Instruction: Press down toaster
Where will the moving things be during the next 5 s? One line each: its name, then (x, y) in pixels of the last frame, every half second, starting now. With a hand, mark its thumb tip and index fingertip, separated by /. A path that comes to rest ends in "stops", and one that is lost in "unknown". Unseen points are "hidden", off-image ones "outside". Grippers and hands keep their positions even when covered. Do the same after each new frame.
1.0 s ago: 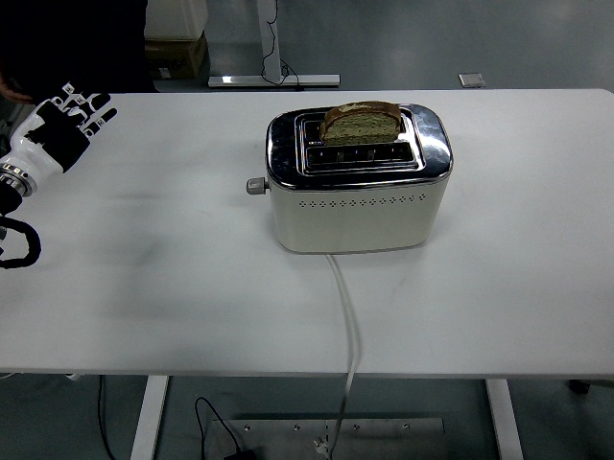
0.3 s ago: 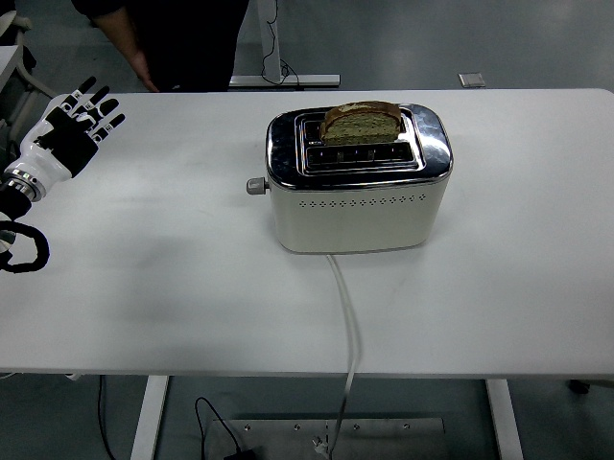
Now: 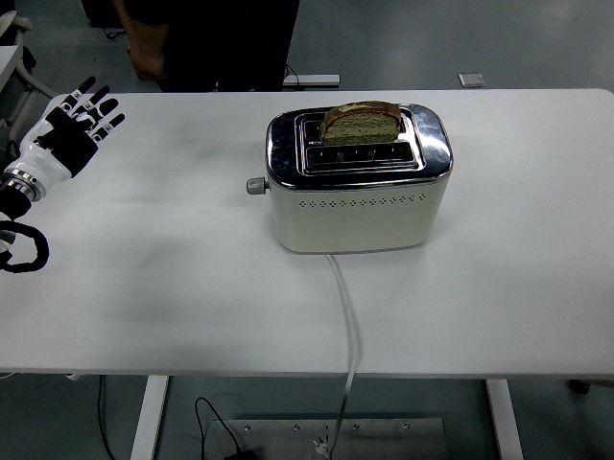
left robot hand: (92, 122)/(94, 79) (94, 126)/(96, 83) (110, 120)/(121, 67) (156, 120)/(153, 55) (162, 182)/(190, 96) (172, 219)/(211, 138) (185, 242)/(231, 164) (184, 247)/(229, 172) (190, 242)/(239, 169) (196, 246)/(249, 174) (196, 246)/(247, 175)

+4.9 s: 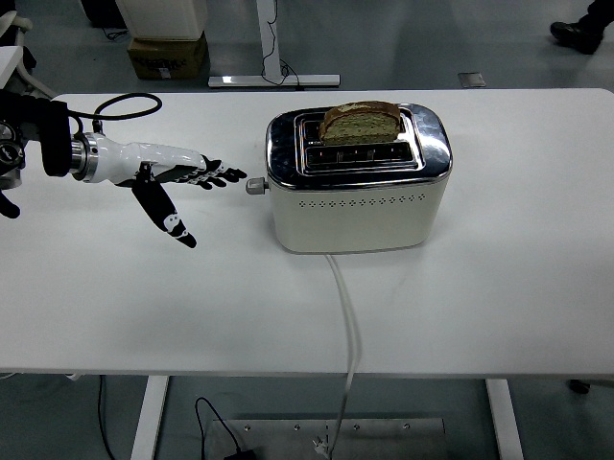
grey toaster lever: (256, 186) (256, 186) (256, 186) (257, 192) (258, 199) (259, 204) (256, 186) stops
slice of bread: (361, 126) (361, 126) (361, 126) (360, 129) (359, 134) (358, 138) (352, 122) (356, 125) stops
left robot hand: (195, 246)/(246, 174) (199, 247)/(250, 176) (204, 248)/(255, 179) (206, 255)/(254, 186) (208, 263)/(255, 194) (208, 269)/(254, 201) (201, 279)/(245, 212) (184, 208)/(220, 136) (159, 93)/(176, 55) (117, 46)/(124, 17) (74, 92)/(83, 39)

